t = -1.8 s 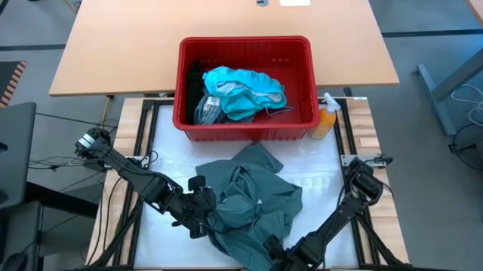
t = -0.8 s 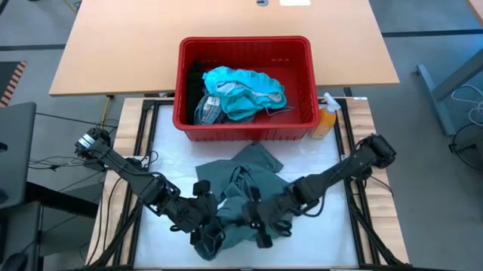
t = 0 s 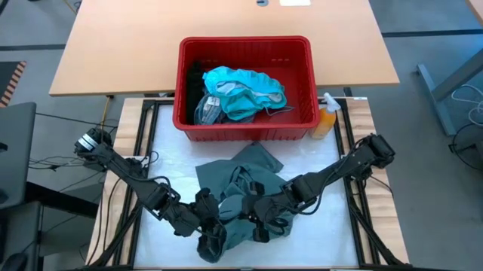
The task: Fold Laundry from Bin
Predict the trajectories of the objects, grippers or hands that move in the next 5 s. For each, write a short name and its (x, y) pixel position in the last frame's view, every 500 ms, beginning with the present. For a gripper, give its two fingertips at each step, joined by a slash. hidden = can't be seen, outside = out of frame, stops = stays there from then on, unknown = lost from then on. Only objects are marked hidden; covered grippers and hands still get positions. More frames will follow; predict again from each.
dark teal trousers: (241, 199) (242, 199) (243, 199) (244, 199) (245, 199) (246, 198) (247, 197) (247, 197) (247, 197) (236, 203) (225, 208)
robot's left gripper: (227, 223)/(227, 223) (228, 225)/(228, 225) (230, 223)/(231, 233) (231, 220)/(233, 230) (232, 215)/(235, 223) (234, 215)/(237, 223) (231, 209)/(235, 216) (230, 205)/(235, 212) (232, 207)/(233, 210) (227, 221)/(227, 222) (190, 241)/(190, 243)
robot's right gripper: (239, 217)/(239, 217) (240, 214)/(240, 213) (238, 209)/(238, 208) (238, 206)/(238, 206) (236, 203)/(236, 203) (238, 199)/(238, 199) (237, 199)/(238, 199) (233, 196)/(233, 196) (233, 197)/(233, 197) (240, 209)/(242, 202) (241, 237)/(236, 223)

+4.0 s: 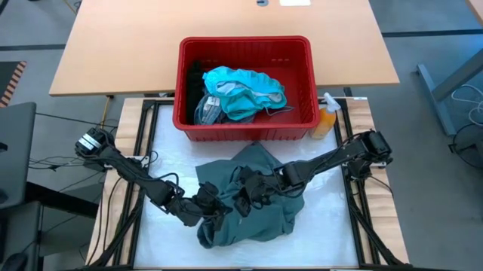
dark teal trousers: (247, 197) (236, 203) (225, 209) (209, 214) (177, 220) (167, 200) (178, 159) (185, 143) stops
robot's left gripper: (232, 208)/(233, 209) (224, 226)/(224, 227) (191, 242)/(190, 243) (166, 219)/(166, 220) (143, 223)/(142, 224) (144, 180)/(142, 181) (160, 91)/(159, 92) (165, 92)/(164, 92) (162, 101)/(161, 101) (163, 103)/(161, 104) (167, 102)/(166, 102)
robot's right gripper: (233, 197)/(233, 197) (243, 211)/(245, 203) (240, 237)/(235, 224) (237, 225)/(231, 211) (205, 201)/(201, 185) (228, 190)/(225, 181) (254, 155)/(254, 155) (209, 181)/(211, 169) (212, 182)/(219, 170) (211, 175)/(217, 165) (210, 171)/(216, 161)

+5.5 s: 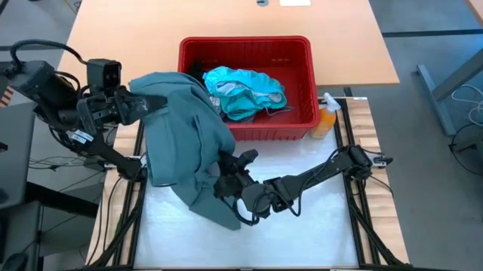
dark teal trousers: (189, 144) (193, 129) (192, 129) (195, 121) (190, 127) (210, 128) (214, 150) (215, 118) (205, 103) (198, 146) (205, 193)
robot's left gripper: (166, 99)/(165, 99) (145, 84)/(142, 85) (124, 74)/(121, 75) (119, 72)/(116, 74) (122, 75)/(119, 76) (127, 84)/(124, 86) (137, 100)/(134, 102) (153, 76)/(151, 77) (140, 64)/(138, 67) (167, 117)/(165, 118) (188, 194)/(188, 195)
robot's right gripper: (217, 153)/(220, 149) (238, 111)/(238, 110) (265, 112)/(265, 111) (268, 99)/(268, 98) (263, 105)/(263, 104) (276, 133)/(276, 132) (292, 180)/(292, 179) (261, 56)/(262, 56) (267, 42)/(267, 41) (231, 146)/(231, 146) (229, 225)/(228, 222)

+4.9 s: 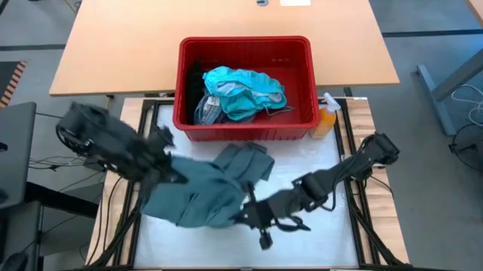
dark teal trousers: (208, 188) (194, 213) (189, 215) (181, 217) (209, 217) (219, 216) (219, 217) (219, 218) (221, 219) (221, 223) (219, 218)
robot's left gripper: (188, 181)/(188, 182) (161, 225)/(161, 226) (145, 228)/(146, 229) (133, 232)/(134, 233) (145, 224)/(145, 225) (157, 214)/(157, 215) (149, 221)/(150, 222) (149, 221)/(149, 222) (150, 221)/(150, 222) (150, 220)/(151, 222) (146, 225)/(146, 226)
robot's right gripper: (229, 221)/(228, 220) (246, 227)/(244, 213) (231, 199)/(230, 186) (232, 176)/(234, 166) (270, 195)/(272, 190) (286, 193)/(289, 189) (307, 206)/(305, 195) (301, 198)/(299, 189) (314, 207)/(314, 206) (302, 213)/(302, 212) (301, 193)/(303, 187)

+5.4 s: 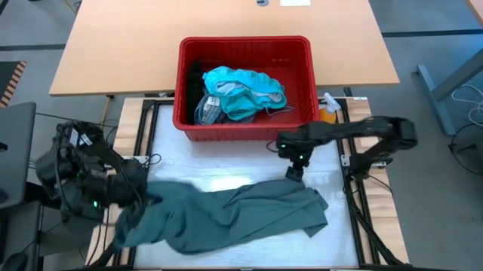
dark teal trousers: (217, 215) (214, 197) (211, 195) (210, 191) (209, 186) (209, 187) (208, 188) (211, 191) (221, 191) (230, 201) (226, 204)
robot's left gripper: (163, 199)/(163, 200) (159, 179)/(159, 181) (154, 173)/(154, 174) (148, 166)/(148, 167) (145, 162)/(145, 163) (144, 165)/(143, 166) (143, 165)/(143, 166) (146, 184)/(146, 185) (152, 176)/(151, 177) (160, 182)/(160, 183) (138, 189)/(138, 190)
robot's right gripper: (292, 181)/(295, 174) (305, 207)/(304, 198) (321, 207)/(320, 197) (320, 199)/(320, 198) (302, 181)/(302, 181) (294, 182)/(298, 171) (254, 177)/(259, 165) (235, 207)/(237, 194) (254, 215)/(257, 203) (293, 224)/(294, 211) (263, 214)/(266, 201)

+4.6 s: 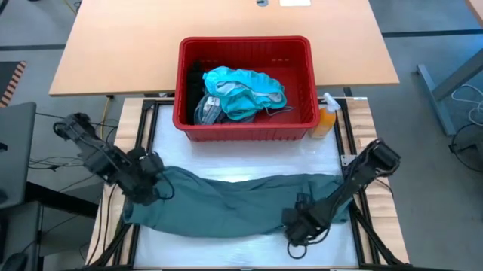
dark teal trousers: (232, 204) (225, 204) (224, 204) (223, 205) (223, 205) (222, 202) (222, 199) (221, 196) stops
robot's left gripper: (158, 179)/(159, 181) (137, 189)/(138, 190) (144, 186)/(144, 188) (139, 189)/(139, 191) (145, 193)/(145, 194) (146, 194)/(146, 195) (142, 188)/(142, 189) (140, 179)/(141, 180) (140, 175)/(140, 176) (141, 173)/(142, 174) (142, 170)/(143, 171)
robot's right gripper: (294, 224)/(296, 211) (252, 212)/(256, 199) (213, 204)/(217, 192) (221, 202)/(223, 191) (224, 196)/(226, 188) (225, 197)/(226, 191) (224, 184)/(224, 184) (230, 173)/(231, 171) (251, 178)/(255, 168) (290, 178)/(295, 169) (314, 180)/(314, 180)

